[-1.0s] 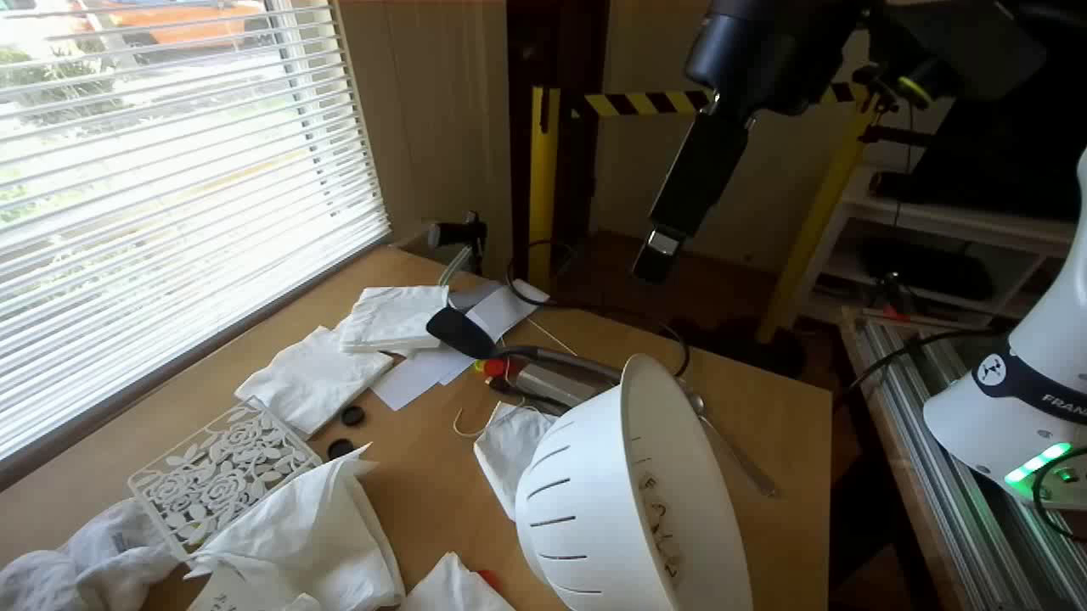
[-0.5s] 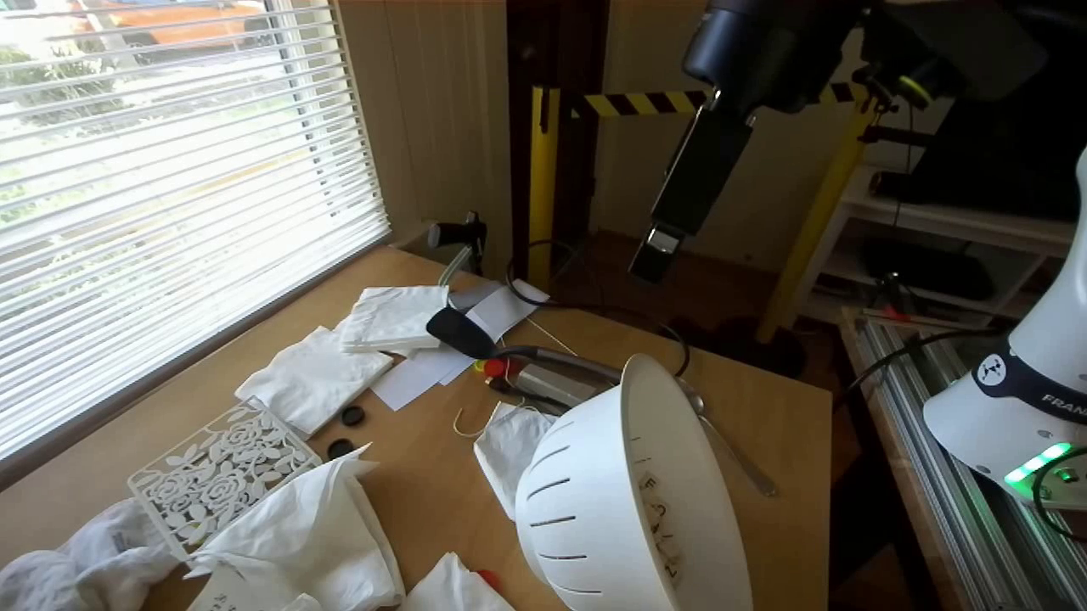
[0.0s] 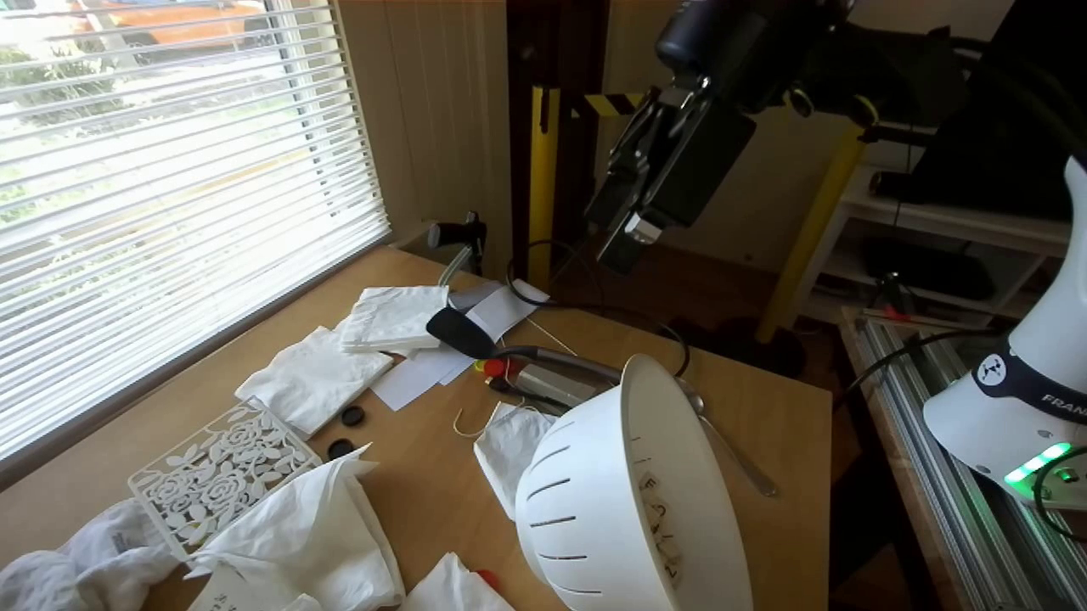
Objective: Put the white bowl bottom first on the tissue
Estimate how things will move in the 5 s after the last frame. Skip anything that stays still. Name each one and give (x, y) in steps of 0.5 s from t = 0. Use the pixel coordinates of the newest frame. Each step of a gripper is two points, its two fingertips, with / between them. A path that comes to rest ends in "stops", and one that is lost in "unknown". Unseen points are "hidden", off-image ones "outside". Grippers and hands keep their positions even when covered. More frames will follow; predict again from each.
white colander bowl with letter tiles: (632, 506) (632, 506) (632, 506) (632, 506) (632, 506) (632, 506) (632, 506) (633, 506) (647, 504) (666, 477) (623, 463)
gripper: (595, 224)/(610, 267) (576, 263)/(623, 313) (612, 308)/(693, 367) (626, 321)/(725, 371) (604, 343)/(695, 389) (603, 348)/(694, 393) (604, 375)/(673, 409) (606, 391)/(630, 404) (615, 388)/(629, 394) (612, 350)/(626, 352) (548, 354)/(557, 355)

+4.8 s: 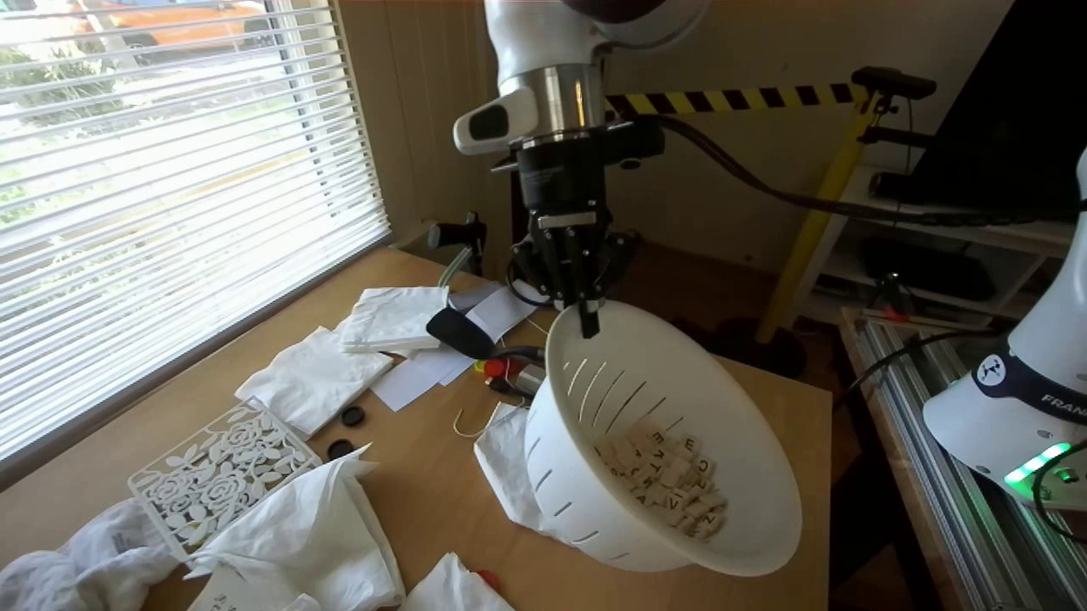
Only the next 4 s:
white colander bowl with letter tiles: (654, 445) (576, 489) (568, 481) (551, 465) (489, 444) (396, 440) (372, 432) stops
folded white tissue: (525, 468) hidden hidden hidden hidden (491, 464) (468, 476) stops
gripper: (581, 335)/(592, 336) (513, 383)/(520, 385) (510, 381)/(516, 383) (520, 358)/(523, 359) (483, 351)/(483, 352) (426, 350)/(423, 351) (431, 351)/(425, 351) (460, 323)/(442, 327) (534, 253)/(526, 270)

